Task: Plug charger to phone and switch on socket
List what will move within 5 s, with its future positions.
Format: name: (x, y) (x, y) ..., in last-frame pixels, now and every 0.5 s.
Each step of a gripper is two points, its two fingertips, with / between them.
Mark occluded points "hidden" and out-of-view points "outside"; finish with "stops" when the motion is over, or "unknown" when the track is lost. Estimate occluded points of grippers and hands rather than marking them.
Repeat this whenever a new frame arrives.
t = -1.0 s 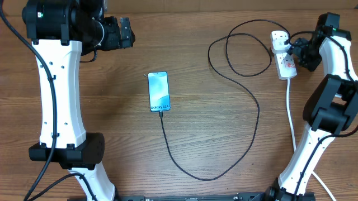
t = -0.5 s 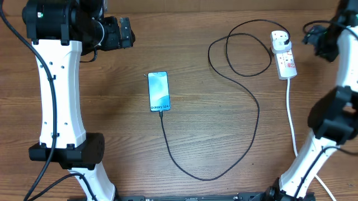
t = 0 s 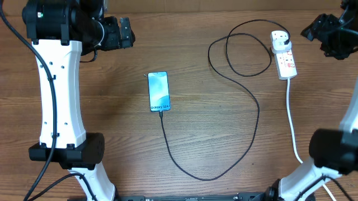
robot's right gripper: (303, 35)/(321, 46) (277, 51)/(305, 58) (278, 79)/(315, 78) (296, 88)/(338, 88) (299, 72)/(342, 73) (269, 97)/(304, 93) (254, 112)/(283, 106) (248, 115)/(275, 111) stops

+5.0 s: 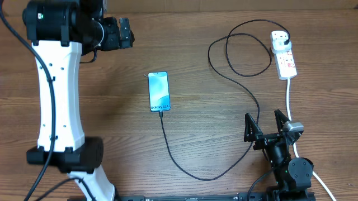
robot's left gripper: (98, 46)/(130, 39) (87, 54)/(122, 49) (86, 86)/(120, 84) (86, 104)/(120, 104) (86, 112)/(120, 113) (92, 114)/(124, 115) (96, 117)/(127, 118) stops

